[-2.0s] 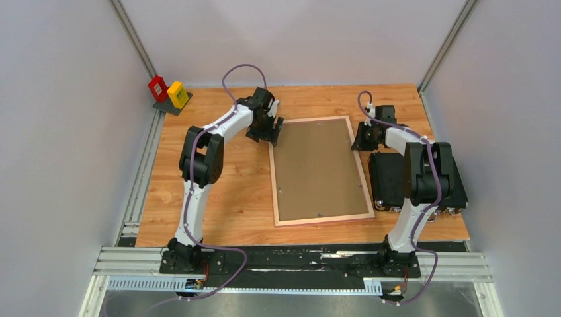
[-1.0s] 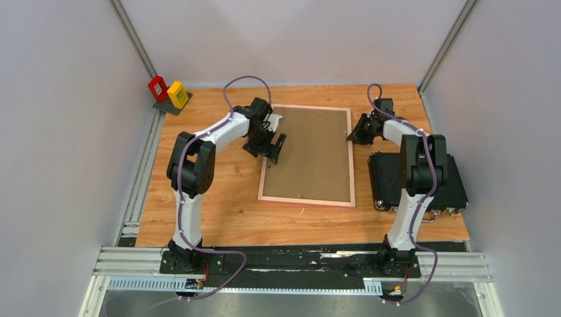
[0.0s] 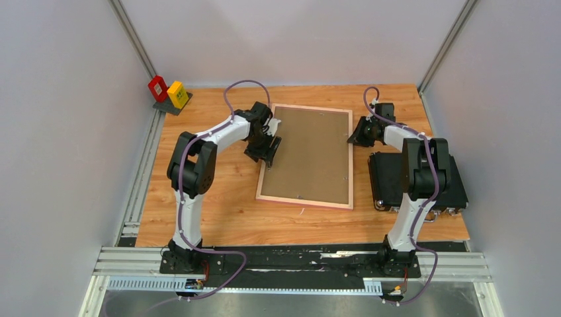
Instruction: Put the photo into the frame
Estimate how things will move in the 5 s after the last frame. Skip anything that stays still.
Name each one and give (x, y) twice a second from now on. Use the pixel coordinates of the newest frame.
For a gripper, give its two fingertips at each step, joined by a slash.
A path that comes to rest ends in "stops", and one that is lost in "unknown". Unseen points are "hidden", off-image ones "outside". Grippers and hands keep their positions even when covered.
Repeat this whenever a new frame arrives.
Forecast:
robot's left gripper: (259, 161)/(272, 166) (260, 163)/(272, 167) (263, 163)/(271, 166) (263, 163)/(269, 165) (264, 165)/(270, 167) (263, 166)/(270, 170) (262, 166)/(271, 172) (260, 166)/(271, 172) (254, 154)/(270, 163) (255, 158)/(271, 168) (258, 168)/(271, 178)

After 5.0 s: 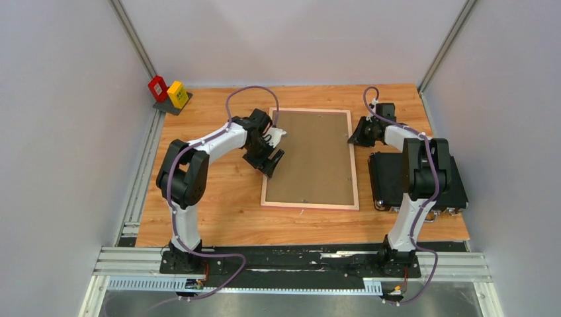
robot's left gripper: (258, 168)/(271, 178) (260, 169)/(271, 178) (261, 169)/(271, 177) (263, 171)/(270, 176) (264, 171)/(270, 176) (259, 167)/(273, 178) (259, 130)/(276, 138) (263, 126)/(279, 129) (263, 127)/(276, 127) (266, 128)/(274, 128) (268, 128)/(273, 128)

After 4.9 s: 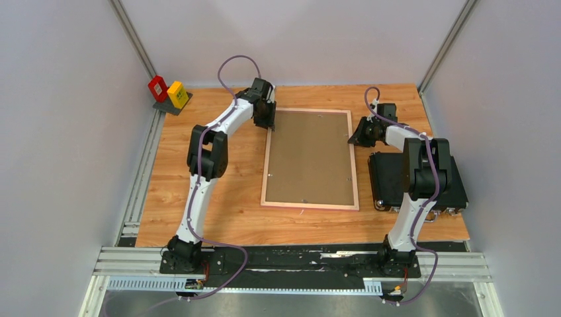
wooden picture frame with brown backing: (310, 158) (310, 158) (310, 158) (309, 157) (300, 156) (288, 166) (291, 175) (292, 177) (293, 177) (291, 178) (281, 184)
robot's left gripper: (268, 128)/(273, 128) (269, 128)/(273, 128) (263, 128)/(278, 129) (247, 132)/(267, 134) (223, 130)/(243, 134) (201, 143)/(222, 148) (194, 150)/(216, 155) (198, 151)/(219, 156) (200, 153)/(220, 157) (203, 153)/(222, 157) (206, 155)/(225, 158)
robot's right gripper: (350, 142)/(352, 143) (350, 142)/(352, 143) (350, 142)/(352, 143) (349, 141)/(351, 142) (336, 135)/(338, 134) (312, 136)/(314, 134) (307, 141)/(309, 135) (308, 144)/(314, 136) (314, 144)/(315, 143) (312, 145)/(313, 143) (292, 147)/(293, 145)

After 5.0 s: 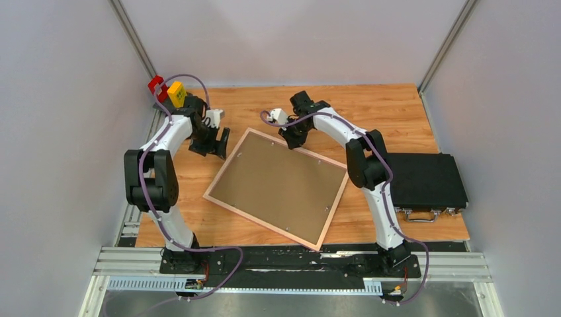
robot's left gripper: (206, 155)/(225, 158) (216, 159)/(233, 162) (222, 155)/(235, 159) (223, 158)/(235, 162) (226, 159)/(236, 162) (228, 159)/(233, 160) (226, 158)/(234, 160) stops

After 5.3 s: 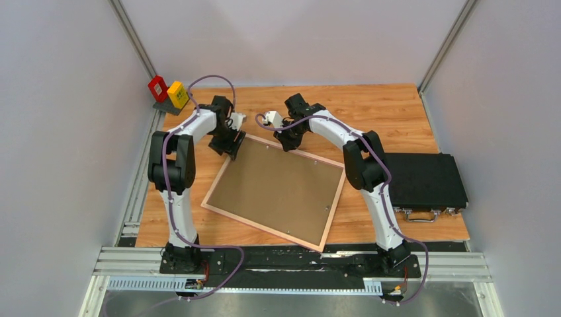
wooden picture frame with brown backing: (278, 188) (278, 188) (278, 188) (278, 188) (278, 188) (278, 188) (278, 188) (281, 177) (283, 172) stops
robot's left gripper: (222, 154)/(235, 159) (217, 157)/(228, 160) (222, 160)/(232, 163) (227, 161)/(232, 162) stops
robot's right gripper: (286, 150)/(286, 148) (285, 151)/(287, 144) (288, 152)/(292, 144) (296, 149)/(302, 141) (325, 162)/(336, 156) (340, 178)/(351, 175) (339, 176)/(347, 175) (338, 154)/(340, 154) (325, 136)/(337, 136) (333, 160)/(348, 159) (331, 167)/(343, 165)

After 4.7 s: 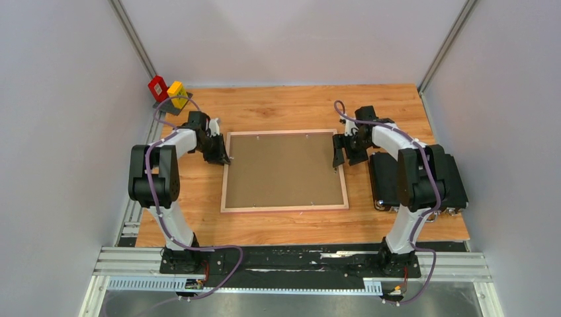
robot's left gripper: (227, 164)/(230, 163) (227, 164)/(230, 163) (227, 164)/(230, 163) (226, 164)/(230, 163) (226, 166)/(229, 165) (227, 166)/(230, 165) (226, 166)/(230, 165) (219, 159)/(237, 157) (210, 144)/(231, 145) (205, 135)/(227, 139) (205, 142)/(227, 147)
robot's right gripper: (334, 166)/(348, 164) (332, 169)/(342, 168) (336, 168)/(341, 167) (336, 168)/(340, 167) (336, 171)/(341, 168) (335, 172)/(341, 168) (331, 165)/(341, 159) (328, 159)/(340, 152) (316, 176)/(329, 162) (303, 199)/(311, 179) (294, 218)/(298, 199)

